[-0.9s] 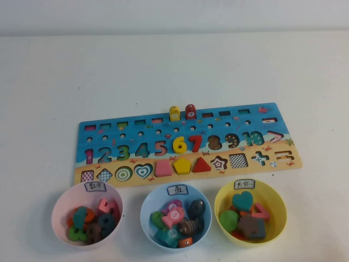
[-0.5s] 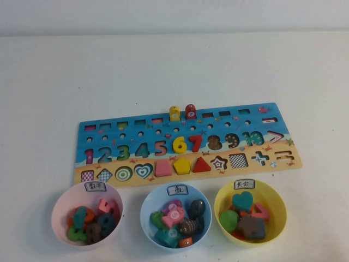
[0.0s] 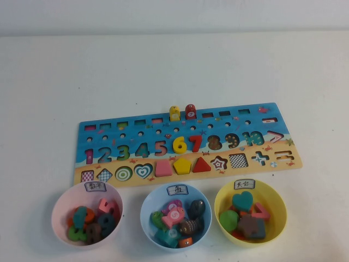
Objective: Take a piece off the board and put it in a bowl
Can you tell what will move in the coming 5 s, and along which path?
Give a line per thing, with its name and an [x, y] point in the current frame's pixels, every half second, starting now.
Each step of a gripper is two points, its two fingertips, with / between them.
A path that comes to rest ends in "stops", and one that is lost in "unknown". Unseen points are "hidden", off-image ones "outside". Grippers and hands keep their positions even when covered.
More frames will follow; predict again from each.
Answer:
robot's left gripper: outside outside outside [75, 140]/[76, 140] [125, 135]/[125, 135] [156, 136]/[156, 140] [168, 145]/[168, 165] [165, 155]/[165, 174] [165, 158]/[165, 177] [165, 161]/[166, 180] [165, 163]/[165, 175]

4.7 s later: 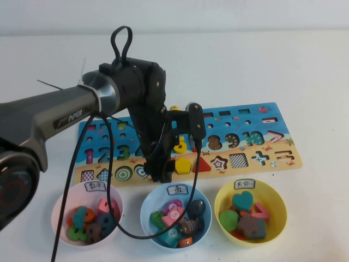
robot's left gripper: [165, 161]/[166, 180] [164, 162]/[164, 175] [166, 140]/[167, 153] [247, 170]/[251, 186] [264, 208]/[271, 224] [265, 187]/[277, 214] [225, 137]/[225, 138] [148, 156]/[148, 156] [122, 182]/[123, 182] [32, 184]/[32, 184] outside

